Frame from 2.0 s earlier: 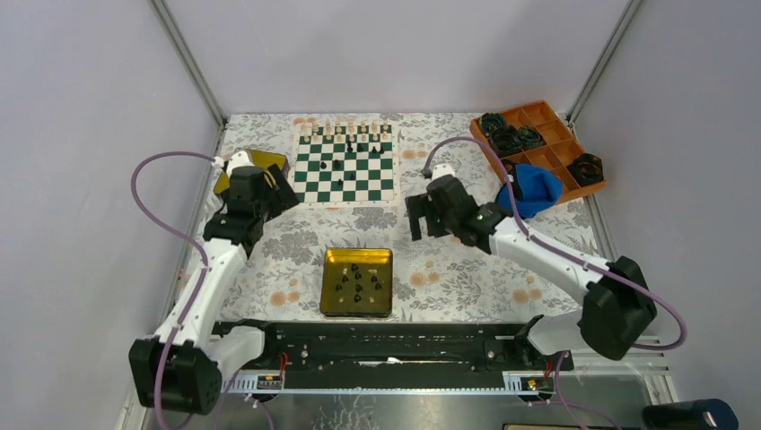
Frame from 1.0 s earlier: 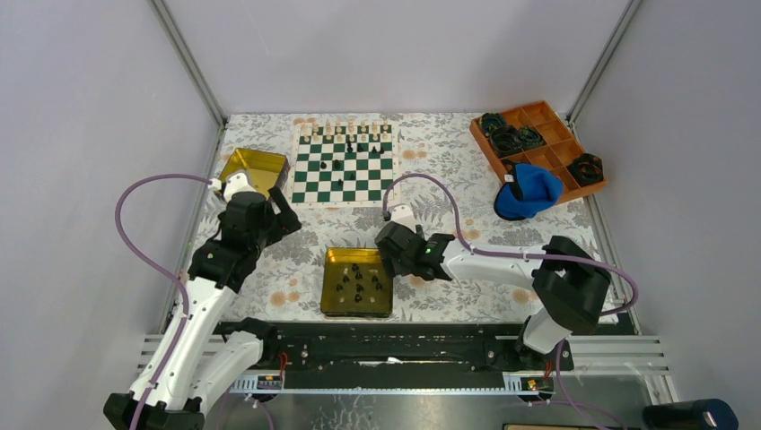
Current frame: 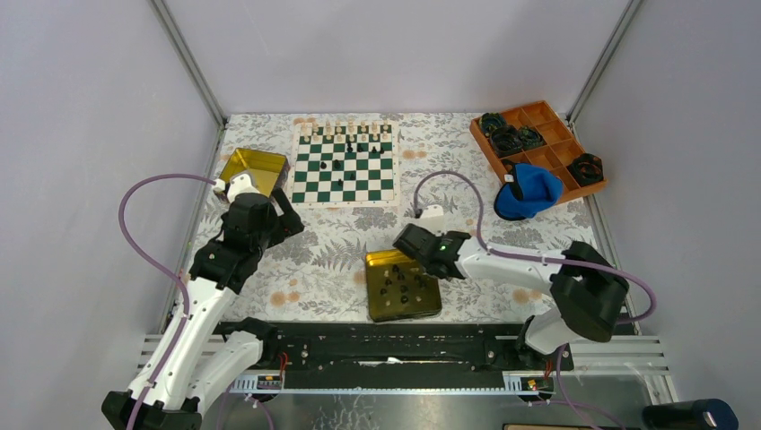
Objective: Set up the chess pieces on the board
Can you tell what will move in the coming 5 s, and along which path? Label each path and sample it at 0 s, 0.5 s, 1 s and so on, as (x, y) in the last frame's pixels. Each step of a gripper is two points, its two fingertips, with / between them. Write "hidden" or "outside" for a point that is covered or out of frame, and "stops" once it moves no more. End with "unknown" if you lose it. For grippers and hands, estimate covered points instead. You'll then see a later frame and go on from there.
gold tin with black chess pieces: (402, 285) (443, 260) (474, 248) (486, 251) stops
robot's left gripper: (265, 230)/(297, 216) (267, 230)/(299, 216) (268, 230)/(300, 217) (268, 231)/(301, 217) (269, 231)/(301, 218) (275, 219)/(306, 204) (294, 197)/(310, 189) (290, 188)/(293, 186) (291, 187)/(291, 187) stops
robot's right gripper: (435, 259)/(435, 259) (486, 247)/(486, 247) (519, 246)/(519, 246) (530, 257)/(530, 257) (529, 258)/(533, 261) (523, 235)/(529, 238) (472, 190)/(476, 191) (433, 174)/(433, 174) (398, 167)/(398, 167) (390, 174)/(390, 174) (388, 183)/(388, 183)

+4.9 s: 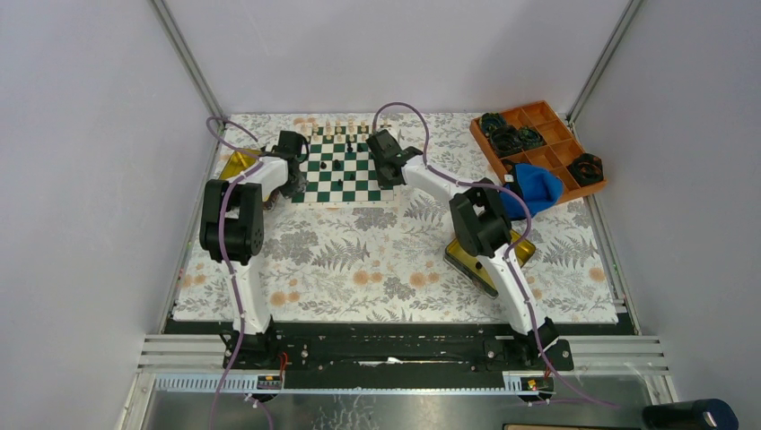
green and white chessboard: (345, 165) (346, 166) (346, 167) (348, 172) (350, 178) (354, 187) (360, 197) (370, 208) (377, 215) (377, 218) (378, 221)
black pawn: hidden hidden hidden (378, 159) (381, 163) (386, 171) (392, 181) (402, 192) (408, 197) stops
black pawn: (352, 177) (353, 178) (353, 179) (356, 184) (359, 190) (363, 200) (369, 211) (379, 223) (386, 229) (386, 233) (388, 236)
robot's left gripper: (291, 192)/(291, 192) (291, 194)/(291, 194) (291, 195)/(291, 195) (294, 200)/(294, 200) (298, 207)/(298, 207) (302, 217)/(302, 217) (306, 228)/(306, 228) (316, 238)/(316, 238) (330, 248)/(330, 248) (329, 256)/(329, 256) (324, 260)/(324, 260)
robot's right gripper: (388, 183)/(388, 183) (390, 186)/(390, 186) (393, 189)/(393, 189) (397, 194)/(397, 194) (401, 200)/(401, 200) (406, 210)/(406, 210) (412, 223)/(412, 223) (422, 235)/(422, 235) (430, 241)/(430, 241) stops

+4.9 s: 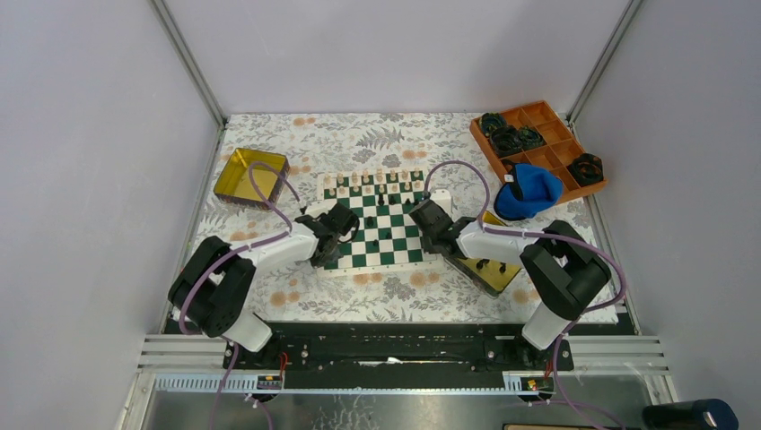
gold tin with black chess pieces: (489, 252) (490, 252) (493, 252) (494, 252) (498, 251) (501, 250) stops
robot's left gripper: (324, 260)/(324, 260) (323, 260)/(323, 260) (319, 260)/(321, 259) (315, 244)/(325, 241) (306, 227)/(326, 220) (293, 220)/(318, 211) (288, 217)/(321, 205) (284, 214)/(317, 203) stops
robot's right gripper: (435, 244)/(435, 244) (436, 248)/(436, 248) (435, 251)/(441, 250) (436, 252)/(445, 250) (437, 246)/(446, 244) (449, 241)/(458, 240) (429, 214)/(438, 212) (419, 210)/(434, 207) (422, 207)/(432, 206) (420, 204)/(426, 203) (421, 203)/(424, 203)

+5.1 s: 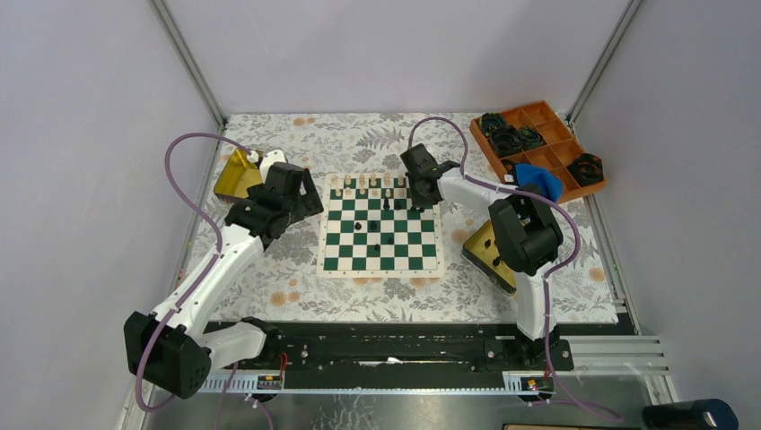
black pawn: (420, 210) (420, 210) (423, 210) hidden hidden hidden hidden hidden (429, 248) stops
robot's right gripper: (421, 204)/(424, 203) (423, 206)/(424, 206) (425, 206)/(425, 206) (433, 221)/(433, 221) (431, 245)/(431, 245) (430, 244)/(431, 244) (429, 245)/(430, 245) (425, 247)/(434, 245) (408, 220)/(422, 218) (410, 214)/(424, 211) (409, 208)/(418, 207)

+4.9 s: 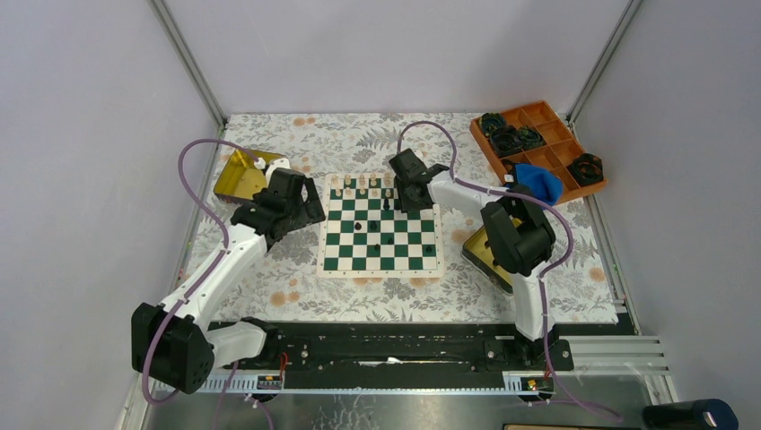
robot's right gripper: (409, 209)/(419, 207) (413, 207)/(416, 206) (415, 206)/(416, 206) (423, 218)/(423, 218) (417, 238)/(418, 238) (411, 248)/(412, 248) (414, 249)/(415, 249) (415, 248)/(416, 248) (410, 248)/(418, 245) (397, 233)/(408, 229) (391, 217)/(404, 213)

